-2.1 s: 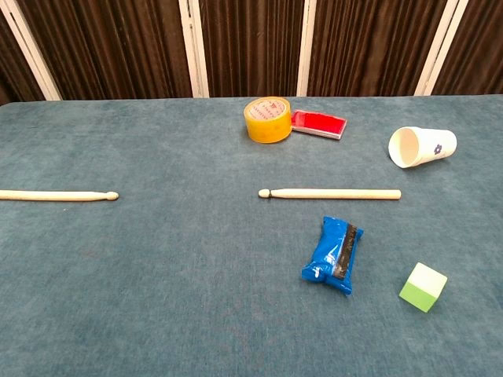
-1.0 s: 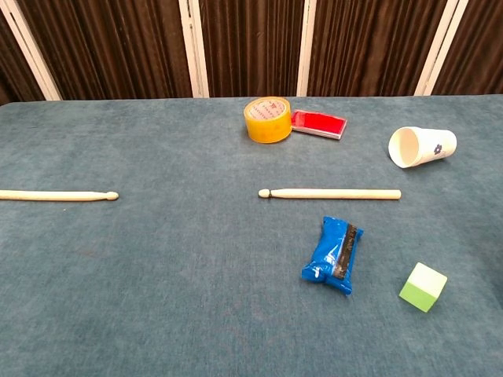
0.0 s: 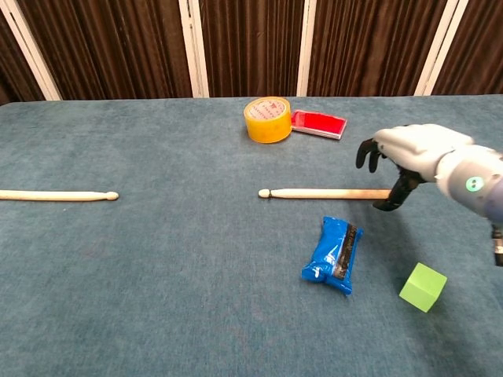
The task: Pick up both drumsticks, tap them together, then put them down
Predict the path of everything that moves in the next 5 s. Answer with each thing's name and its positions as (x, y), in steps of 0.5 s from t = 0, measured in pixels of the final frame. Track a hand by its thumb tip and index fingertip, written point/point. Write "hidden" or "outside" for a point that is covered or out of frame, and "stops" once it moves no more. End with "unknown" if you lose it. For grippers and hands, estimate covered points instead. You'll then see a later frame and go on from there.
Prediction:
wooden drumstick with black band: (330, 194) (330, 194) (330, 194) (330, 195) (329, 199) (330, 200) (327, 199) (322, 182) (340, 119) (382, 30) (440, 16)
right robot hand: (375, 205)/(372, 170) (356, 205)/(359, 180) (348, 202)/(356, 185) (349, 205)/(358, 191) (347, 206)/(358, 194) (349, 208)/(360, 196) (346, 208)/(358, 197) (340, 193)/(354, 181) (360, 139)/(374, 125) (402, 62)/(416, 44) (433, 23)/(450, 13)

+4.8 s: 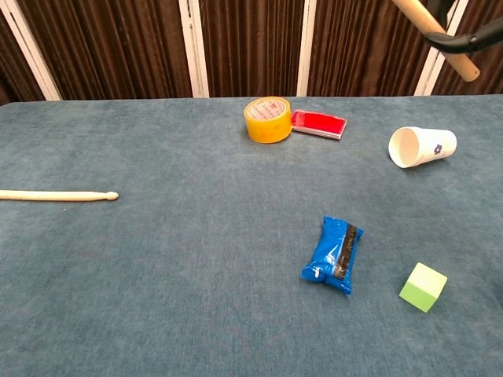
wooden drumstick with black band: (420, 16) (465, 16) (485, 18) (492, 21) hidden hidden hidden hidden hidden hidden hidden
plain wooden drumstick: (53, 196) (53, 196) (53, 196) (53, 196) (53, 196) (52, 198) (50, 203) (49, 205) stops
left robot hand: outside outside outside (15, 203)/(22, 177) (23, 210)/(30, 184) (28, 214)/(28, 195) (24, 212)/(17, 201) (20, 215)/(17, 200) (21, 216)/(15, 202) (22, 215)/(13, 203) (20, 214)/(10, 203)
right robot hand: (427, 38)/(442, 25) (443, 7)/(461, 0) (455, 1)/(475, 0) (465, 3)/(484, 0) outside outside outside outside outside outside outside

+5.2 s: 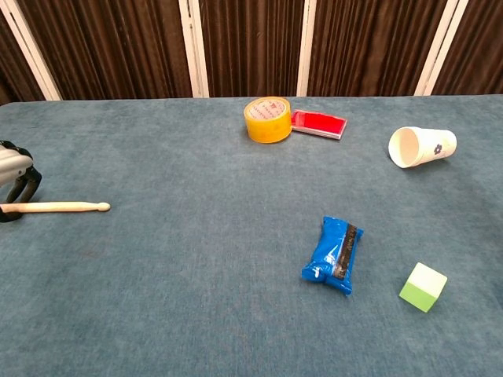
wooden drumstick with black band: hidden hidden hidden hidden hidden hidden hidden (395, 12) (369, 11) (359, 13) (343, 14)
plain wooden drumstick: (46, 207) (43, 207) (42, 206) (40, 173) (33, 126) (16, 53) (57, 35) (119, 46) (140, 47) (172, 43) (193, 42)
left robot hand: (20, 214)/(9, 203) (19, 214)/(7, 202) (17, 213)/(5, 200) (27, 184)/(14, 169) (31, 137)/(15, 125) (7, 80)/(1, 53) (53, 80)/(33, 65) (114, 97)/(96, 84) (137, 94)/(118, 81) (172, 80)/(154, 67) (194, 74)/(178, 58)
right robot hand: outside outside outside outside outside outside outside outside outside (327, 3)/(343, 0) (317, 8)/(335, 0)

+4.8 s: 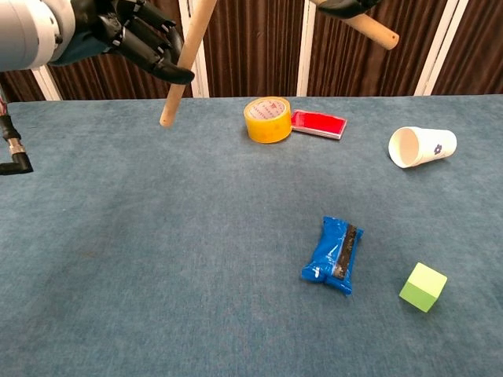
wooden drumstick with black band: (346, 13) (340, 14) (328, 15) (328, 15) (323, 15) (341, 13) (373, 15) (402, 29) (417, 44) (423, 47) (431, 48)
plain wooden drumstick: (193, 42) (195, 42) (212, 40) (222, 41) (226, 38) (224, 41) (145, 69) (55, 124) (17, 176) (27, 197) (39, 198)
left robot hand: (192, 76)/(174, 61) (197, 70)/(182, 53) (215, 65)/(199, 48) (225, 68)/(209, 50) (231, 64)/(215, 46) (226, 69)/(210, 52) (136, 98)/(121, 79) outside outside outside outside
right robot hand: (319, 7)/(336, 0) (314, 9)/(332, 0) (312, 17)/(331, 3) (312, 17)/(332, 2) (311, 20)/(333, 5) (318, 11)/(339, 2) (376, 25)/(395, 15) (424, 50)/(442, 37) (437, 65)/(455, 52) (443, 69)/(460, 56) (449, 69)/(467, 56)

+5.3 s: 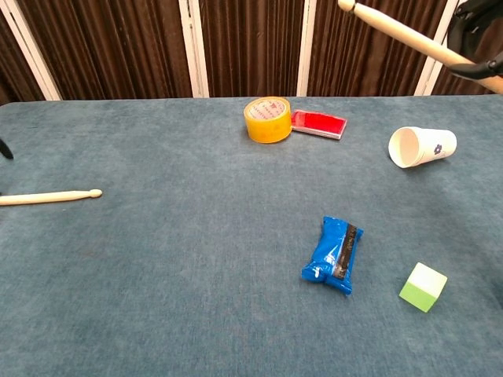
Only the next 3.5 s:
wooden drumstick with black band: (432, 49) (404, 112) (364, 179) (354, 183) (356, 190) (362, 201) (364, 206) (364, 206)
right robot hand: (450, 69)/(468, 56) (425, 124)/(439, 111) (384, 188)/(396, 174) (371, 190)/(385, 176) (375, 180)/(381, 169) (391, 174)/(383, 148) (456, 135)/(452, 83) outside

